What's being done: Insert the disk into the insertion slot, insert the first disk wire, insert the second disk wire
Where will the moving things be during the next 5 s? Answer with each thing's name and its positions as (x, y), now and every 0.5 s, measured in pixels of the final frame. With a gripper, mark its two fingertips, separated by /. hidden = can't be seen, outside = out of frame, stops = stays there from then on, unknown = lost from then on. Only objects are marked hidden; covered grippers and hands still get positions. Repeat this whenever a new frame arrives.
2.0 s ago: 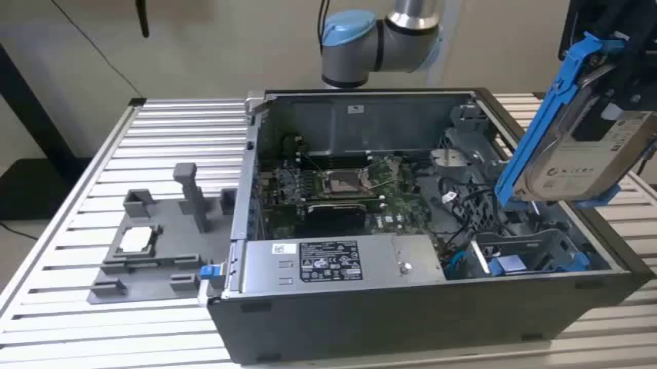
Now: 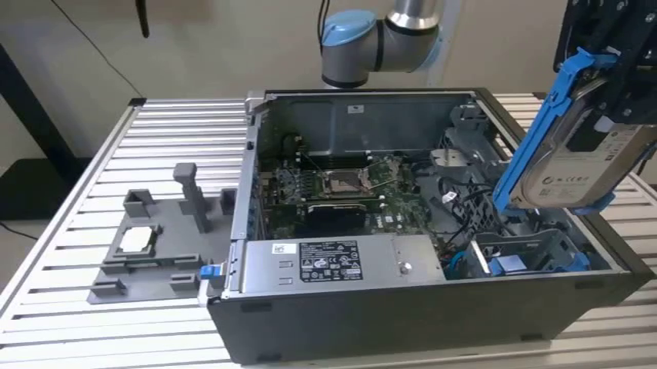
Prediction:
hard disk in blue caddy: (588, 139) (582, 149) (576, 155) (573, 161) (569, 167) (565, 174) (561, 180) (556, 187) (553, 193) (549, 199) (546, 205)
gripper: (560, 134)/(576, 150) (557, 143)/(572, 158) (552, 146)/(566, 162) (549, 151)/(563, 167) (547, 158)/(560, 175) (544, 165)/(557, 182) (541, 172)/(554, 189) (538, 179)/(551, 195) (535, 185)/(547, 201) (535, 189)/(547, 205) (531, 194)/(543, 211)

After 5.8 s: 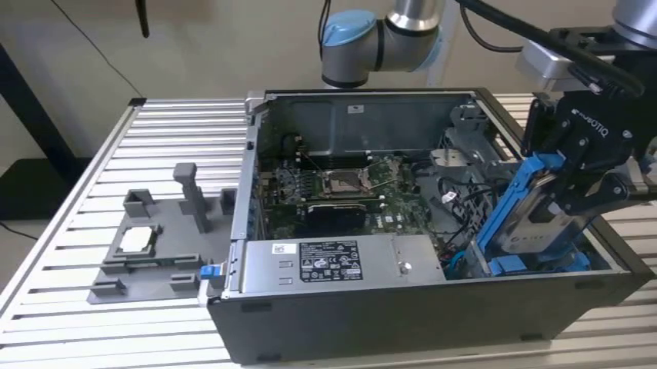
hard disk in blue caddy: (541, 214) (524, 245) (516, 260) stops
gripper: (525, 203)/(536, 220) (522, 206)/(534, 224) (523, 196)/(541, 223) (526, 194)/(545, 221) (537, 190)/(556, 217) (548, 187)/(568, 214) (548, 186)/(567, 212) (546, 183)/(565, 209) (545, 182)/(566, 207) (546, 184)/(564, 205) (552, 192)/(557, 198)

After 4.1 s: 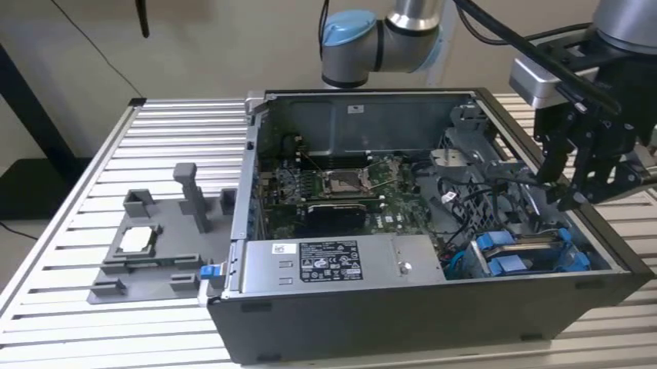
gripper: (545, 182)/(566, 207) (548, 186)/(562, 203) (552, 192)/(557, 198) (551, 194)/(557, 200) (548, 198)/(554, 204) (546, 200)/(552, 206) (545, 201)/(550, 208) (544, 203)/(549, 209) (543, 203)/(548, 210) (540, 205)/(546, 211) (539, 208)/(544, 214)

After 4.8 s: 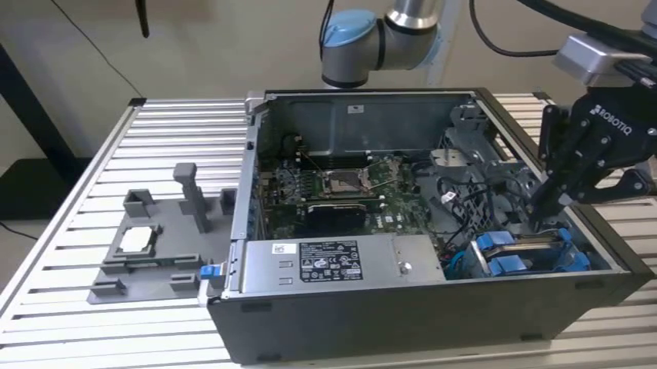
gripper: (539, 206)/(544, 212) (538, 209)/(543, 215) (537, 207)/(541, 214) (543, 210)/(548, 217) (544, 215)/(549, 222) (542, 219)/(547, 226) stops

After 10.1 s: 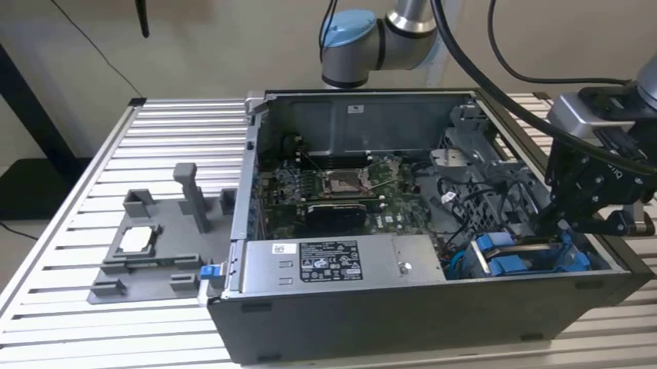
gripper: (544, 225)/(548, 231) (543, 225)/(546, 232) (542, 226)/(545, 233) (540, 227)/(544, 234) (540, 229)/(543, 235) (539, 230)/(543, 236) (538, 231)/(542, 237) (538, 229)/(543, 237) (545, 216)/(553, 229) (552, 206)/(560, 219) (554, 203)/(563, 216)

